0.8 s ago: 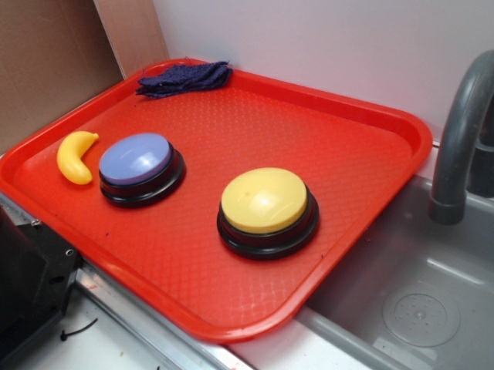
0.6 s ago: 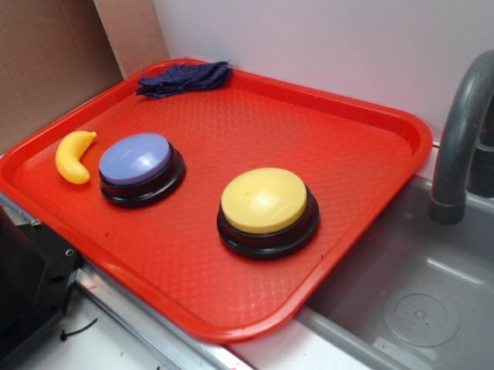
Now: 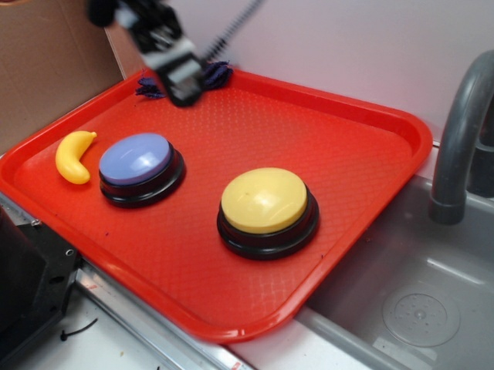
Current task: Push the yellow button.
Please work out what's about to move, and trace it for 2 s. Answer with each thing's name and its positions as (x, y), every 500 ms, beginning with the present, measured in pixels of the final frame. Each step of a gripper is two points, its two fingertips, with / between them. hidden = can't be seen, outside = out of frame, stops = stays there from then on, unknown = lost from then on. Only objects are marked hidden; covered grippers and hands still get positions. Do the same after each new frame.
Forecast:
robot's right gripper: (163, 61)/(189, 91) (243, 142)/(250, 187) (257, 171)/(265, 219) (266, 171)/(271, 216) (256, 128)/(261, 172)

